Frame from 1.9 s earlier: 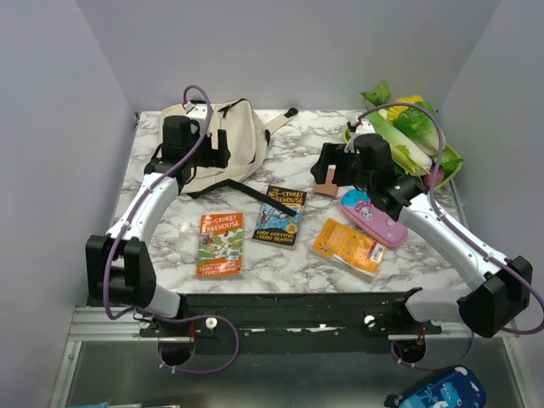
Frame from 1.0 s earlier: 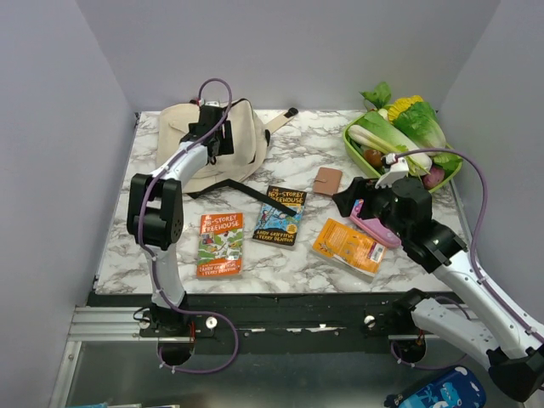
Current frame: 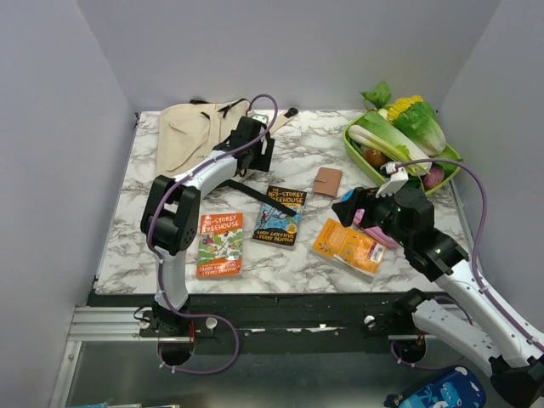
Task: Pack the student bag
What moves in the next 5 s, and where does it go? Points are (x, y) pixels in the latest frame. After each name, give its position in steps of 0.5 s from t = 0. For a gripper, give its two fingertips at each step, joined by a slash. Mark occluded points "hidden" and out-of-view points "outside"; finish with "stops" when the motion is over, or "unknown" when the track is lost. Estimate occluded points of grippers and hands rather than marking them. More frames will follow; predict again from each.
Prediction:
cream canvas backpack: (212, 146) (214, 147) (225, 149) (252, 161) (246, 200) (242, 211) (243, 219) (243, 225) stops
robot's left gripper: (239, 158)/(264, 164) (248, 165)/(253, 167) (246, 140)/(246, 140) (250, 170)/(250, 170) (239, 238)/(240, 240) (230, 238)/(237, 263) (232, 186)/(250, 206) (242, 184)/(259, 198) (252, 185)/(267, 193) (258, 190)/(273, 196) (264, 197)/(265, 197)
robot's right gripper: (334, 205)/(357, 201) (332, 206)/(354, 202) (331, 208)/(352, 204) (328, 205)/(349, 201) (321, 201)/(345, 199) (303, 193)/(326, 191) (291, 235)/(296, 233) (292, 254)/(293, 254) (291, 261)/(296, 260) stops

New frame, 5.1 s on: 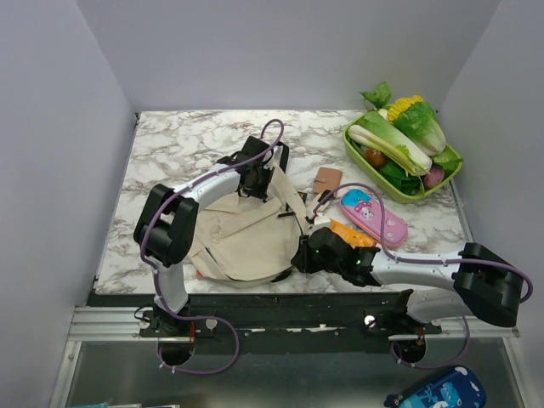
robot's left gripper: (264, 196)/(264, 196) (260, 195)/(260, 195) (259, 197)/(259, 197) (259, 198)/(259, 198) (259, 198)/(259, 198) (259, 198)/(259, 198) (258, 199)/(258, 199) (258, 200)/(258, 200) (258, 200)/(258, 200) (257, 200)/(257, 200) (242, 197)/(242, 197)
robot's right gripper: (292, 260)/(297, 259) (279, 227)/(297, 222) (275, 214)/(294, 210) (282, 209)/(301, 203) (268, 206)/(284, 196) (271, 209)/(284, 201) (268, 207)/(273, 204) (269, 207)/(284, 199) (268, 208)/(278, 203) (272, 205)/(272, 205) (276, 208)/(276, 208)

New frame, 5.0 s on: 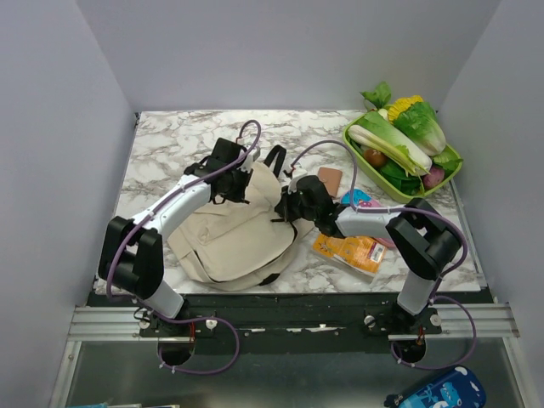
robot's left gripper: (242, 197)/(242, 197) (234, 205)/(234, 205) (214, 218)/(214, 218) (187, 228)/(191, 231) (205, 194)/(215, 201) (231, 209)/(240, 219) (230, 208)/(236, 215) (230, 204)/(230, 204) (230, 215)/(234, 221) (236, 214)/(241, 222) (227, 203)/(239, 222)
robot's right gripper: (276, 208)/(276, 208) (277, 208)/(278, 208) (280, 210)/(280, 210) (286, 208)/(286, 208) (287, 197)/(291, 196) (291, 204)/(295, 204) (293, 208)/(297, 207) (295, 206)/(308, 204) (301, 200)/(314, 199) stops

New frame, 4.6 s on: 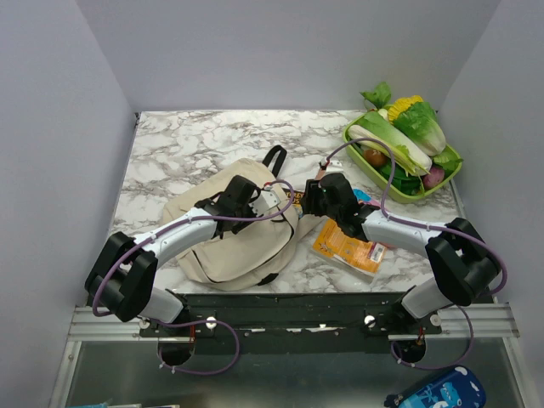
robot's left gripper: (235, 214)/(241, 223) (225, 200)/(240, 222) (226, 202)/(240, 221) (232, 209)/(232, 209) stops
robot's right gripper: (301, 200)/(314, 199) (300, 201)/(314, 199) (300, 201)/(313, 200) (302, 204)/(315, 203) (314, 196)/(335, 199) (317, 182)/(341, 186) (317, 184)/(340, 187) (316, 182)/(338, 185) (319, 187)/(334, 189) (306, 182)/(326, 183) (316, 180)/(337, 184)

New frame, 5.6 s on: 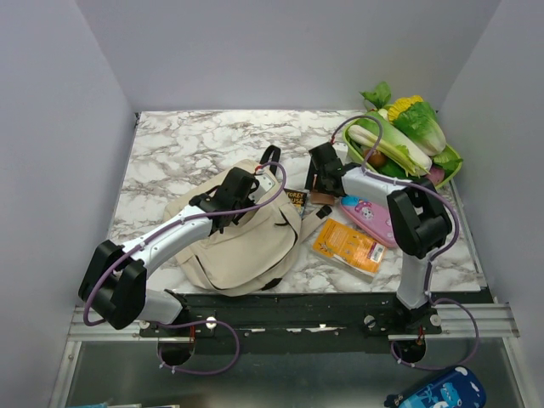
brown leather wallet: (323, 190) (323, 190) (323, 190) (314, 189) (303, 188) (281, 205) (259, 222) (251, 226) (247, 227) stops
robot's right gripper: (312, 186)/(334, 191) (312, 187)/(336, 191) (312, 188)/(335, 191) (316, 189)/(334, 192) (295, 184)/(312, 186) (258, 207)/(273, 209) (249, 229)/(269, 229) (250, 235)/(264, 233) (251, 235)/(258, 234) (248, 238)/(257, 236) (253, 238)/(253, 238)

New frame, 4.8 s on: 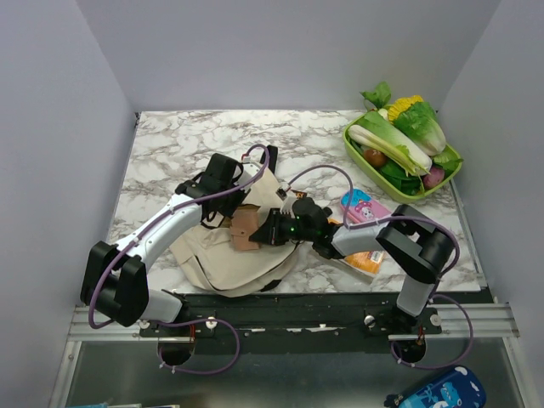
brown leather wallet: (245, 229) (242, 229) (241, 227) (241, 216) (241, 215) (241, 216) (241, 216) hidden hidden hidden hidden
robot's left gripper: (234, 207)/(234, 207) (234, 208)/(234, 208) (236, 210)/(236, 210) (238, 213)/(238, 213) (238, 213)/(238, 213) (239, 212)/(239, 212) (236, 209)/(244, 216) (194, 186)/(217, 200) (164, 205)/(186, 213) stops
robot's right gripper: (250, 238)/(252, 238) (248, 239)/(248, 239) (247, 235)/(247, 235) (242, 211)/(252, 216) (255, 221)/(255, 221) (248, 221)/(248, 221) (248, 220)/(251, 221) (248, 226)/(260, 221) (202, 225)/(214, 213) (203, 240)/(213, 227) (206, 237)/(214, 228)

